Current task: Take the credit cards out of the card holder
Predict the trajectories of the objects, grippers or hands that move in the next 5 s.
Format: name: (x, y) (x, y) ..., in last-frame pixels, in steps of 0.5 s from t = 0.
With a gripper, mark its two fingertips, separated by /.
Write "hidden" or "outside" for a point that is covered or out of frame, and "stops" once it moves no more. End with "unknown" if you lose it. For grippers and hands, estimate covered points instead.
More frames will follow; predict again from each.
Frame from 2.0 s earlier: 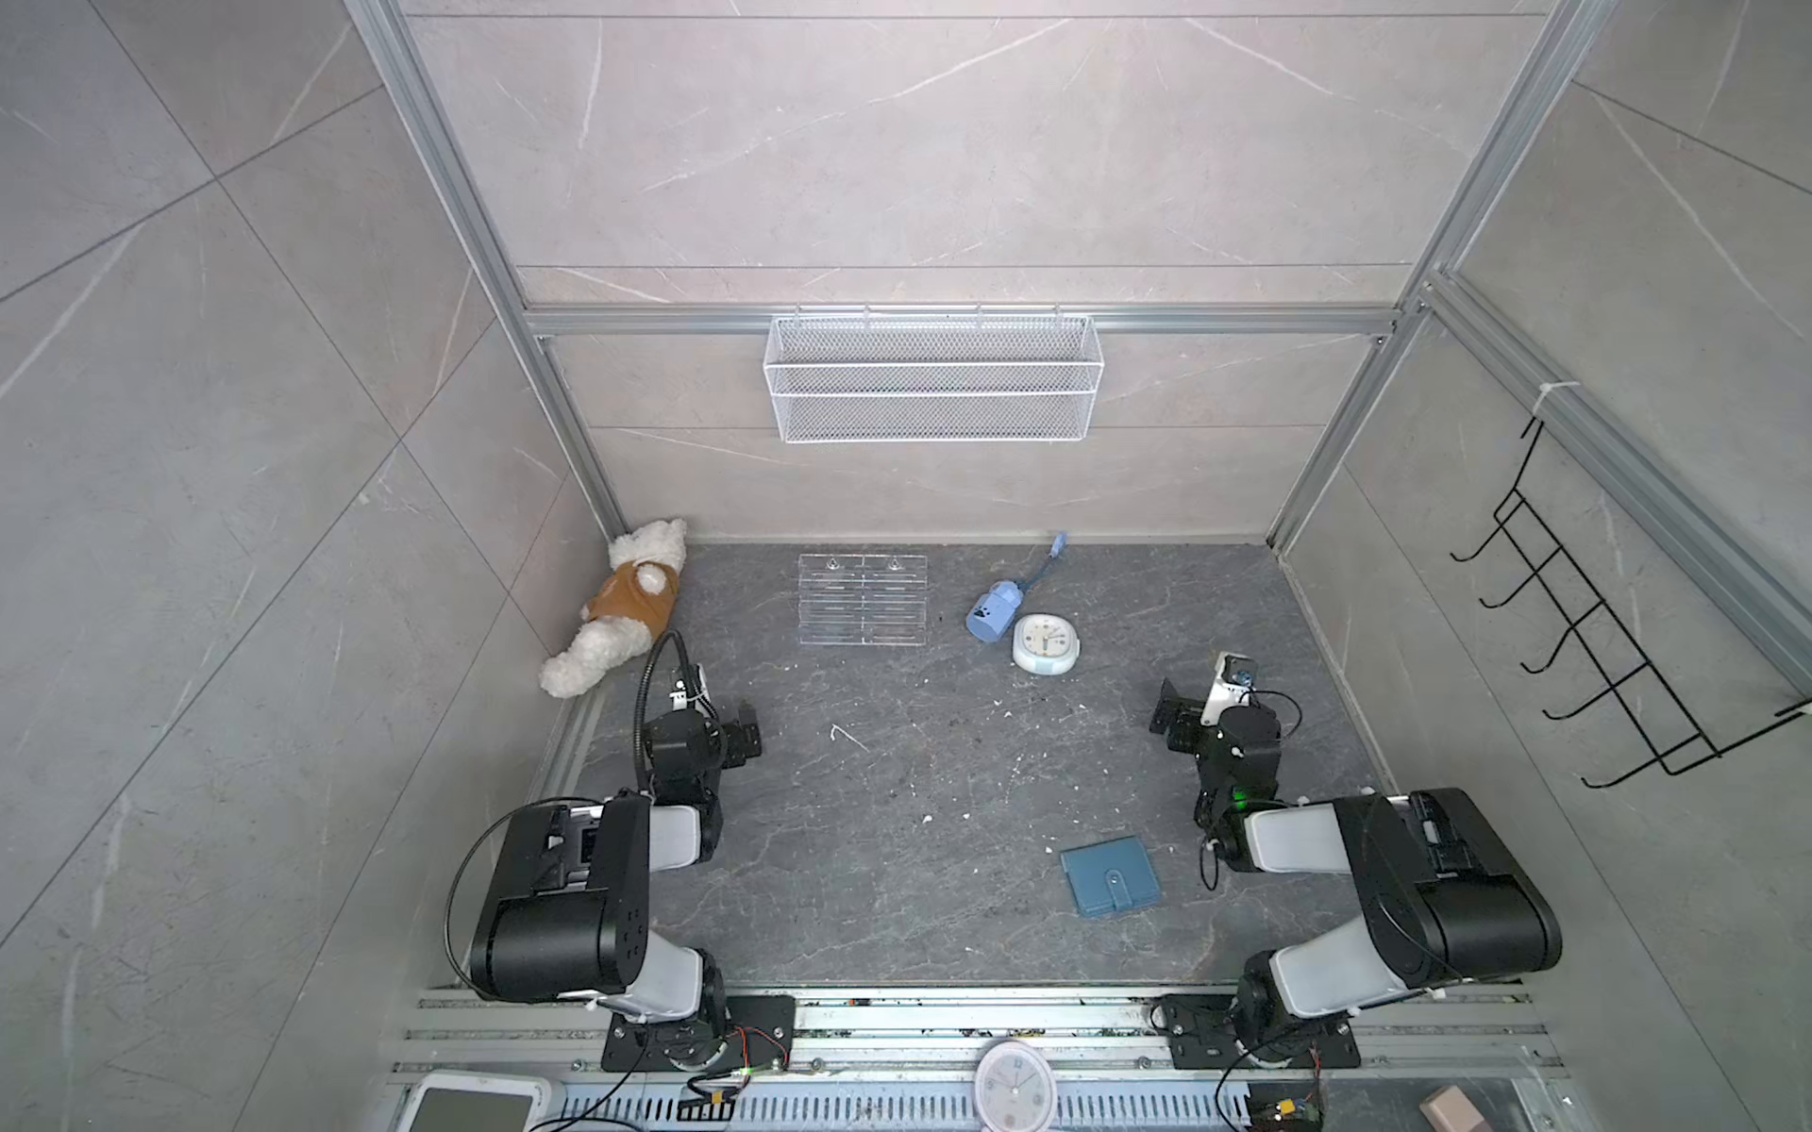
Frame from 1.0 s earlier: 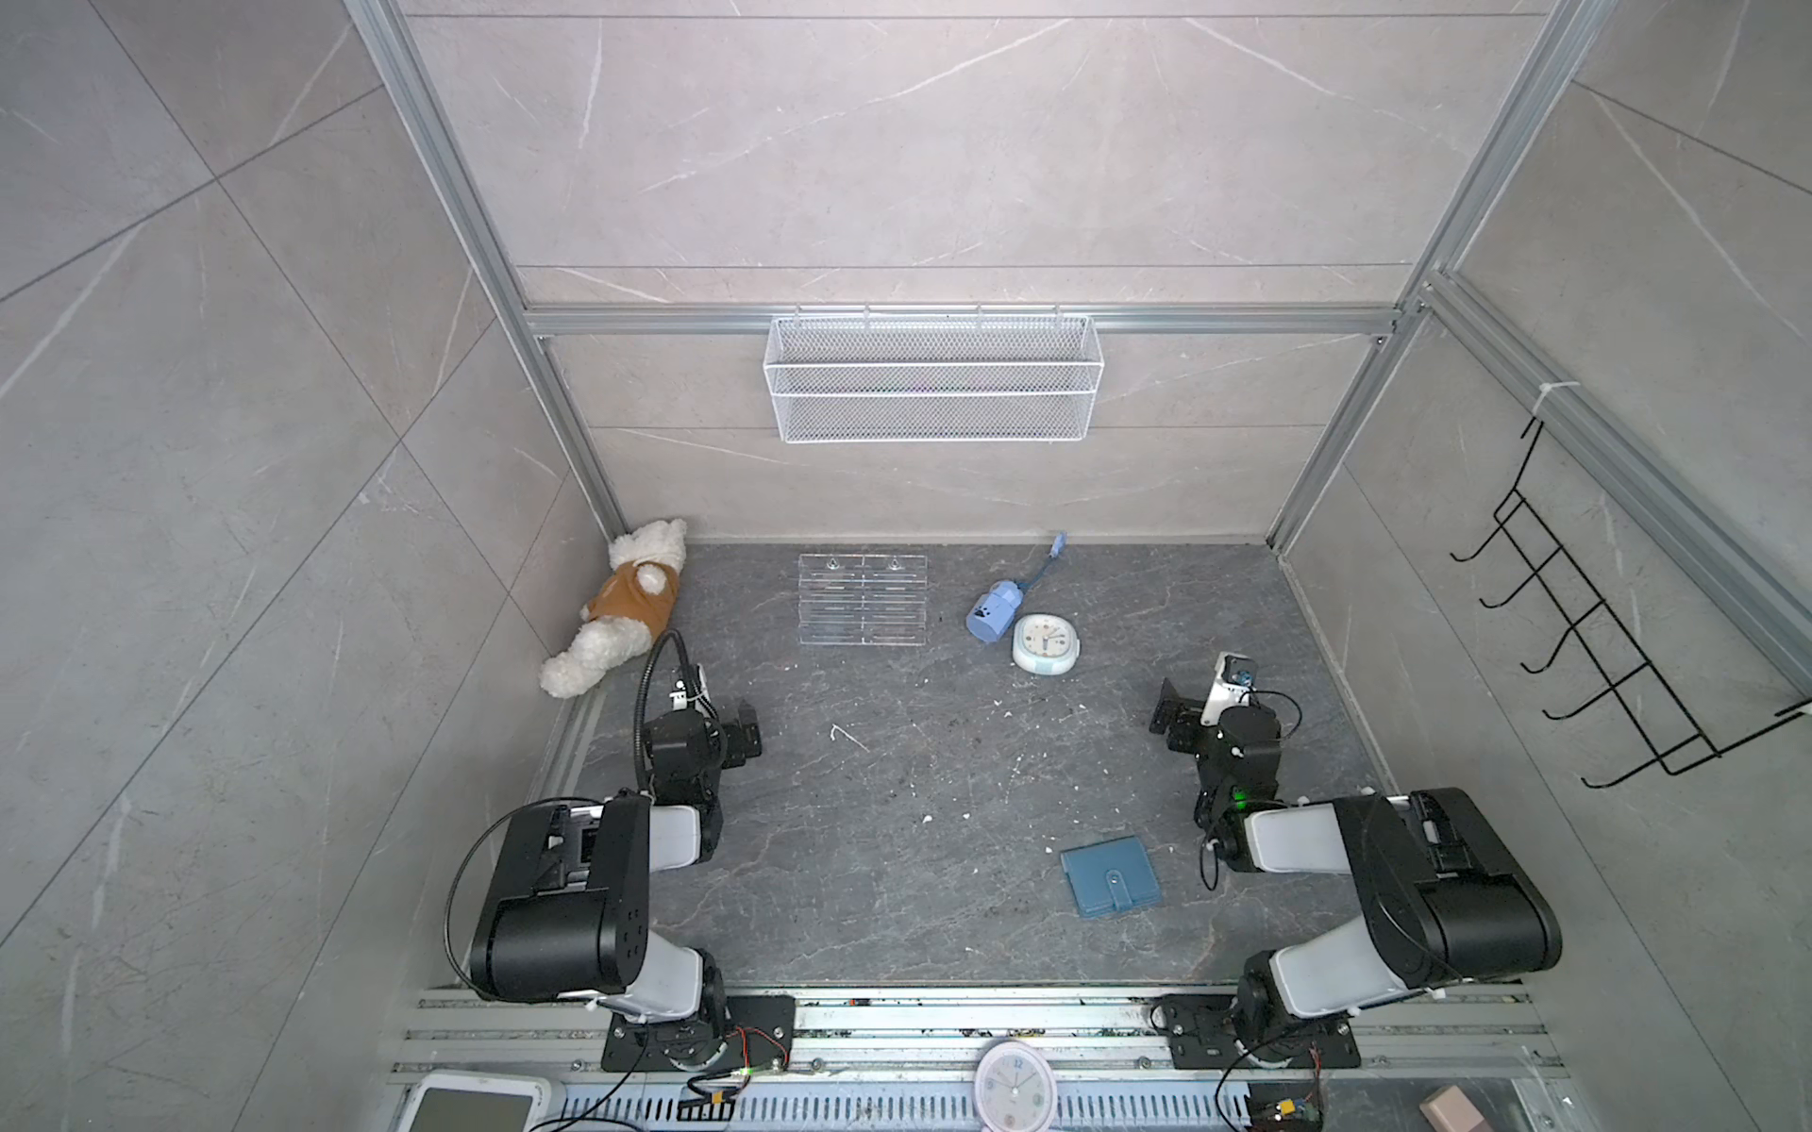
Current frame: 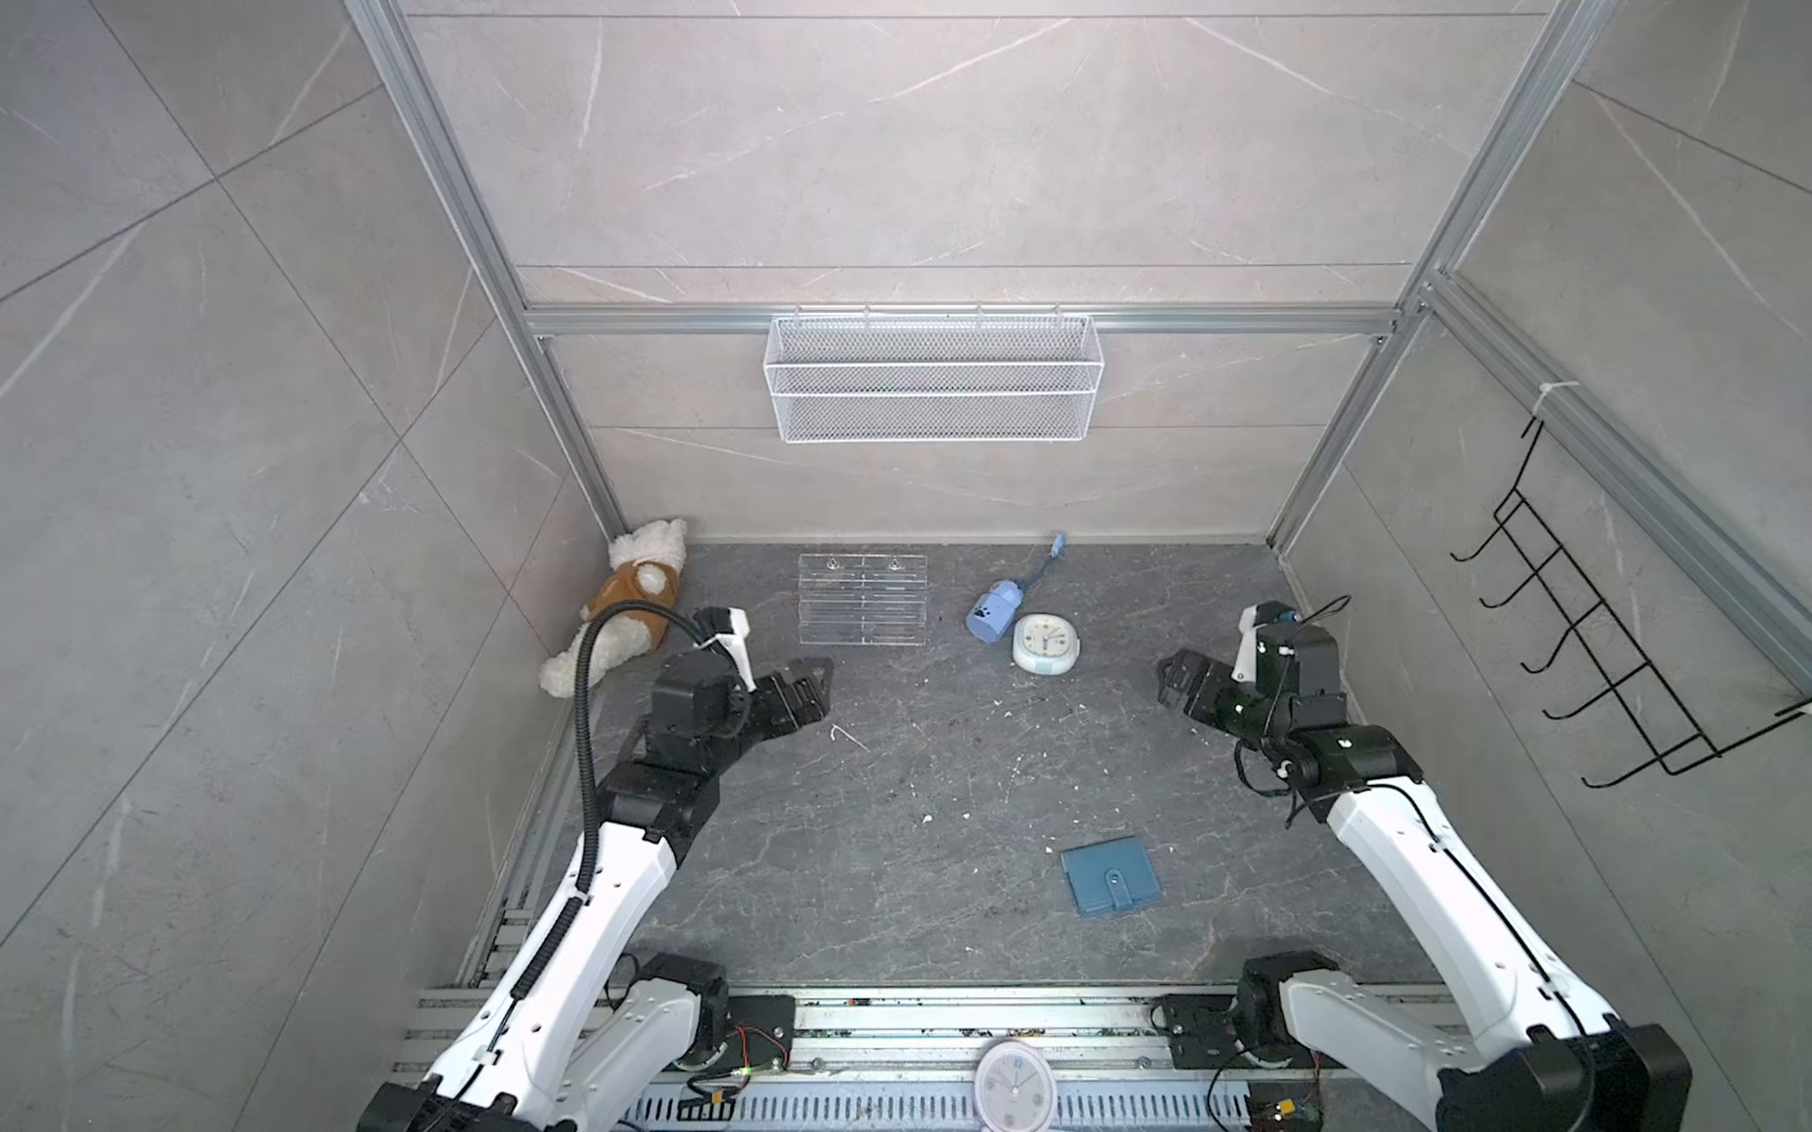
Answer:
blue card holder: (1110, 874) (1110, 874) (1110, 874) (1110, 874) (1088, 868) (1058, 869) (1030, 874) (1002, 879) (984, 873) stops
robot's left gripper: (766, 684)/(830, 665) (870, 772)/(931, 764) (964, 803)/(1019, 802) (1016, 801)/(1064, 801) (1022, 805)/(1067, 805) (993, 833)/(1035, 829) (952, 832)/(992, 824) (953, 837)/(992, 828) (934, 826)/(979, 813) (909, 838)/(957, 823) (909, 869)/(954, 858)
robot's right gripper: (1162, 665)/(1229, 692) (1161, 804)/(1220, 844) (1147, 875)/(1184, 910) (1141, 892)/(1164, 915) (1126, 875)/(1139, 889) (1071, 856)/(1084, 865) (1001, 838)/(1020, 846) (1026, 844)/(1053, 852) (1008, 893)/(1029, 895) (981, 895)/(1005, 897) (974, 847)/(1046, 851)

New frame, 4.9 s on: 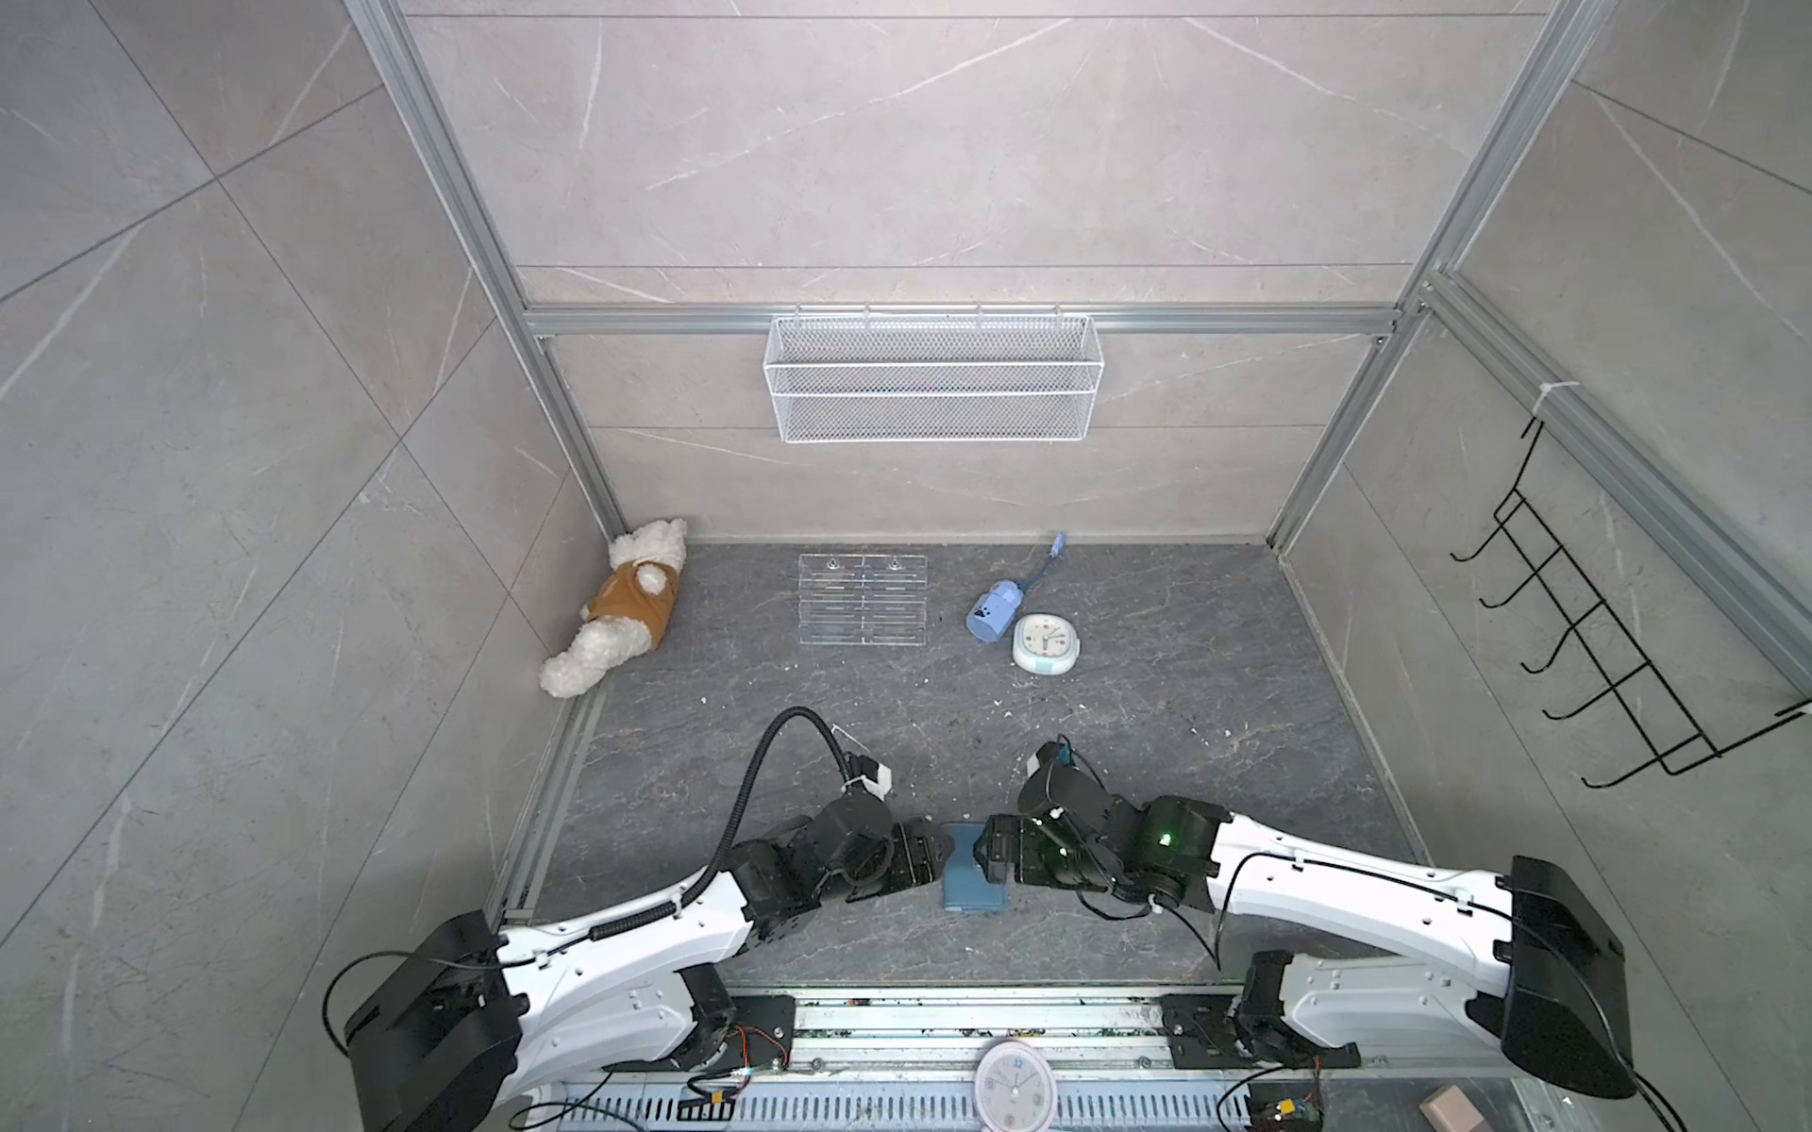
robot's left gripper: (906, 858)/(952, 845) (916, 887)/(961, 878) (921, 887)/(961, 876) (939, 881)/(963, 873) (948, 881)/(963, 876) stops

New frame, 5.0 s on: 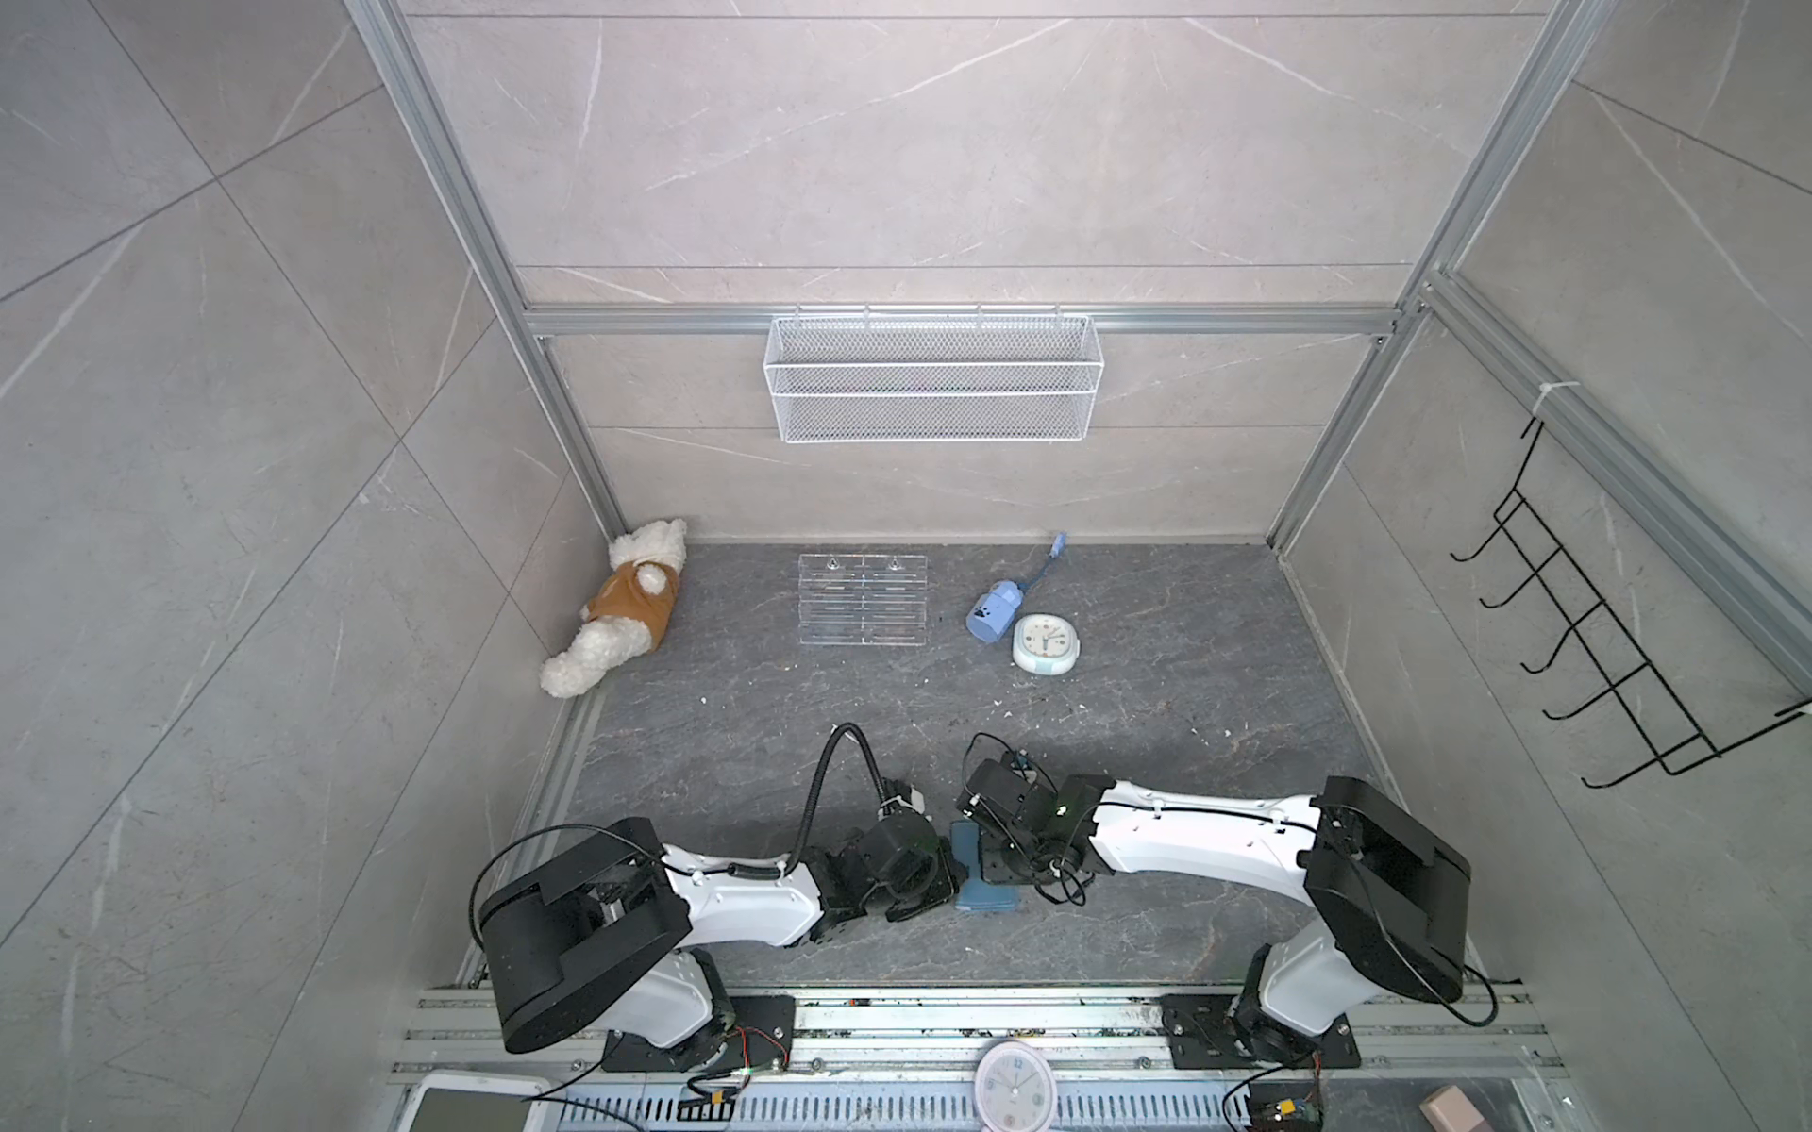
robot's left gripper: (958, 880)/(962, 878) (959, 879)/(963, 877) (959, 879)/(963, 877) (939, 883)/(960, 875) (941, 871)/(987, 883) (963, 891)/(1006, 932) (953, 873)/(991, 913) (942, 859)/(984, 893) (909, 845)/(958, 862) (896, 839)/(950, 846) (903, 834)/(952, 833)
robot's right gripper: (992, 860)/(1016, 860) (1022, 851)/(1055, 852) (1042, 856)/(1057, 856) (1052, 864)/(1058, 864) (1053, 863)/(1057, 864) (1052, 864)/(1057, 864) (1052, 864)/(1057, 864) (1052, 864)/(1057, 864) (1052, 864)/(1057, 864) (1050, 865)/(1057, 865) (1040, 842)/(1069, 847)

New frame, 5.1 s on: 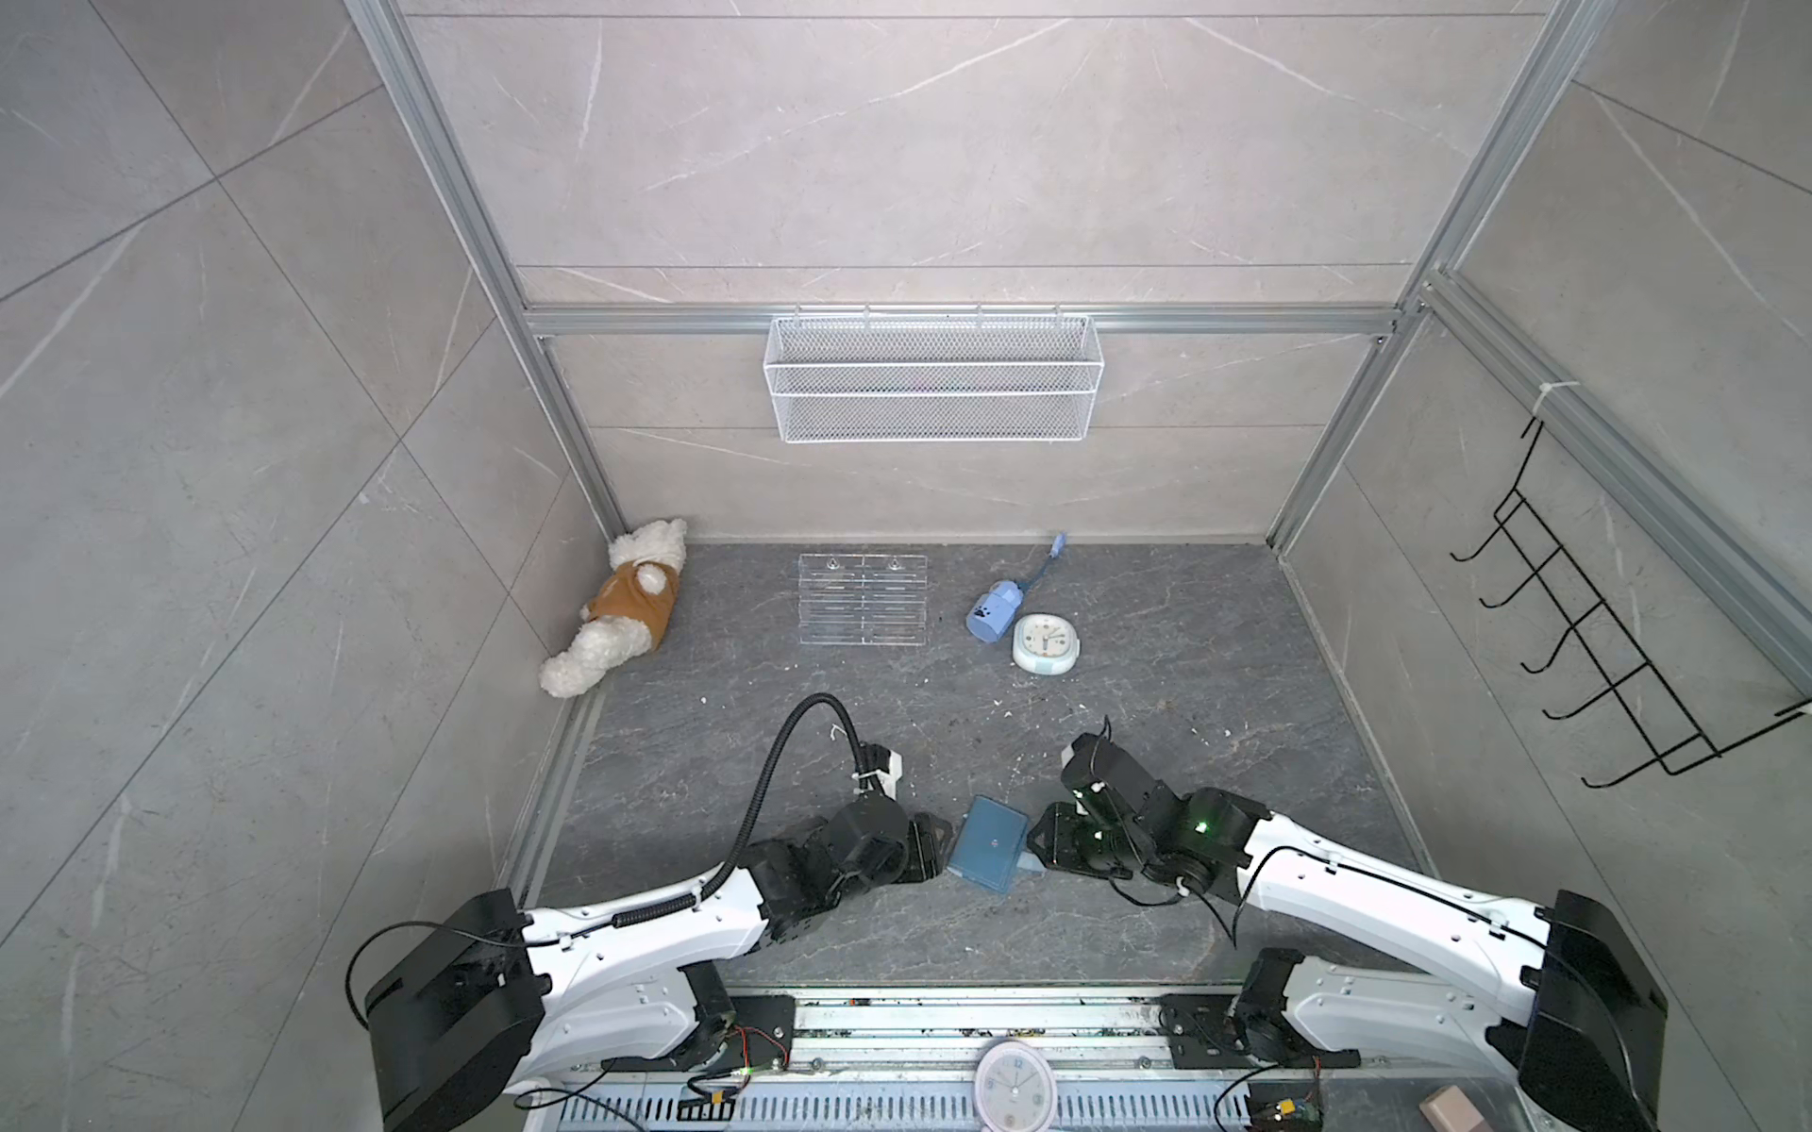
blue card holder: (991, 843) (990, 843) (988, 843) (984, 837) (981, 833) (980, 832) (980, 832) (979, 832) (975, 831) (966, 829) (956, 826)
robot's left gripper: (909, 832)/(949, 828) (927, 858)/(949, 854) (932, 862)/(950, 858) (942, 868)/(958, 865) (939, 868)/(955, 865) (935, 856)/(955, 853) (913, 843)/(936, 838) (885, 833)/(910, 826) (874, 812)/(900, 804) stops
robot's right gripper: (1029, 841)/(1053, 846) (990, 857)/(1015, 865) (984, 856)/(1010, 866) (977, 842)/(1002, 852) (965, 835)/(988, 843) (960, 832)/(988, 842) (941, 819)/(975, 832) (918, 815)/(958, 829) (903, 813)/(950, 830) (894, 805)/(944, 825) (896, 795)/(946, 814)

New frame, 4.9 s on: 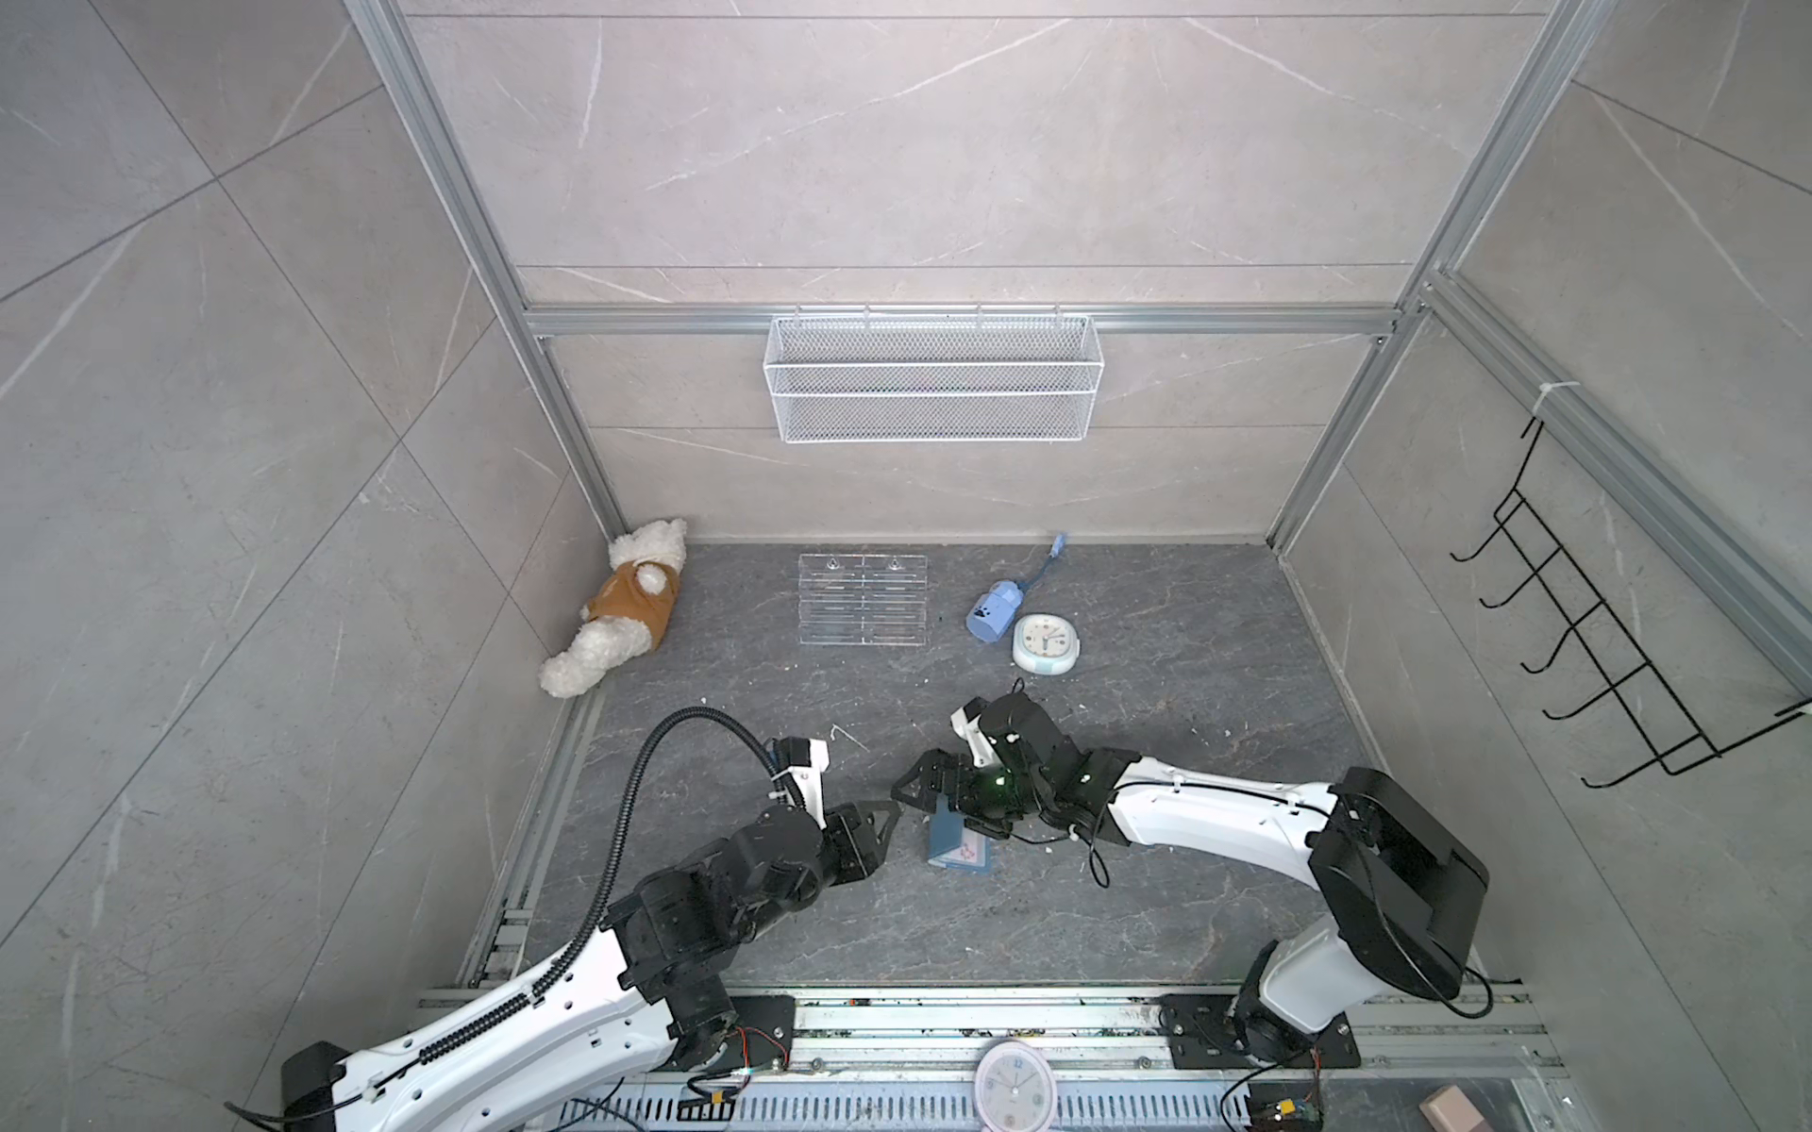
robot's right gripper: (894, 793)/(945, 813) (904, 802)/(931, 813) (901, 804)/(917, 811) (887, 808)/(897, 812) (892, 820)/(902, 824) (900, 829)/(907, 832) (903, 831)/(910, 834) (927, 825)/(940, 829) (950, 831)/(975, 838) (954, 836)/(982, 843) (957, 839)/(988, 847)

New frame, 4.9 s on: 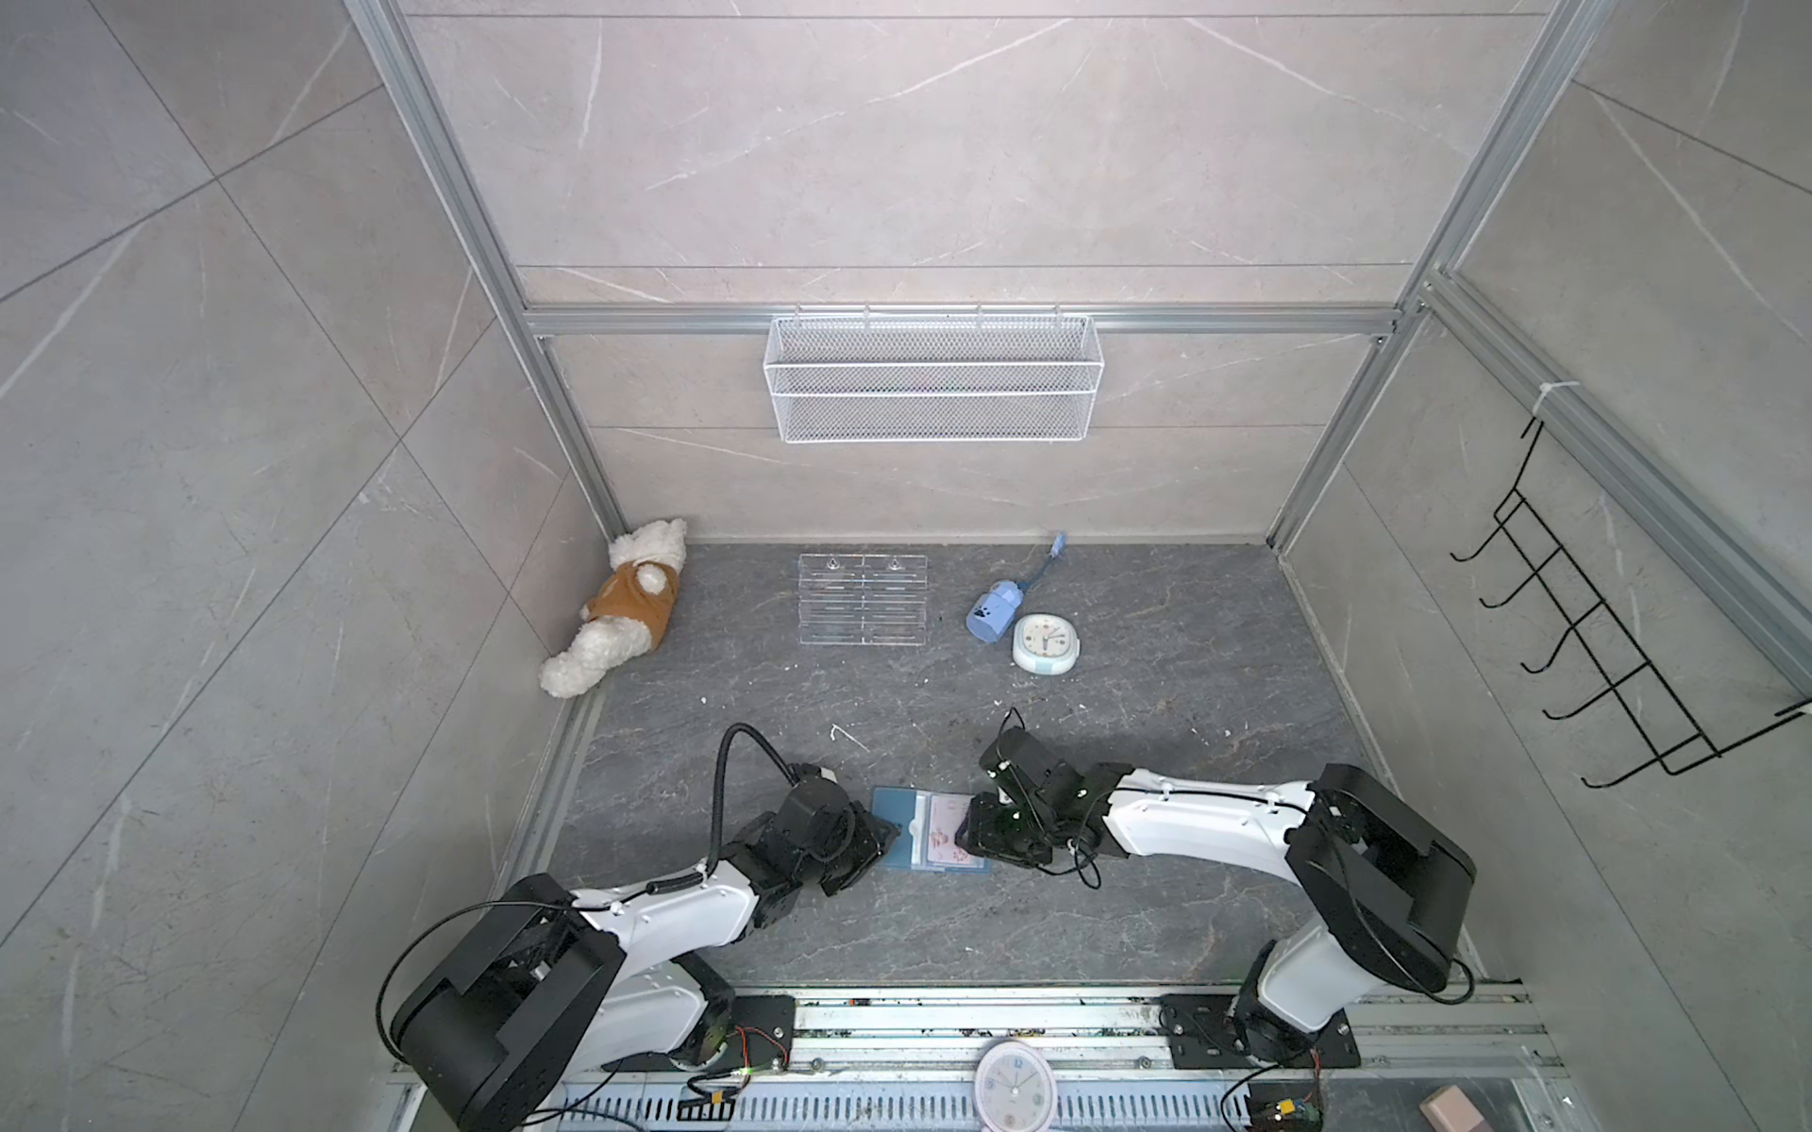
robot's left gripper: (886, 842)/(896, 831) (885, 842)/(896, 832) (886, 843)/(897, 832) (886, 845)/(897, 835) (879, 845)/(890, 835) (853, 836)/(876, 815) (857, 845)/(883, 820) (851, 857)/(880, 823) (859, 848)/(886, 816) (865, 841)/(884, 822) (869, 834)/(880, 824)
robot's right gripper: (957, 840)/(987, 847) (953, 839)/(985, 848) (934, 829)/(965, 838) (915, 819)/(944, 828) (884, 808)/(911, 817) (884, 815)/(920, 824) (915, 821)/(956, 828) stops

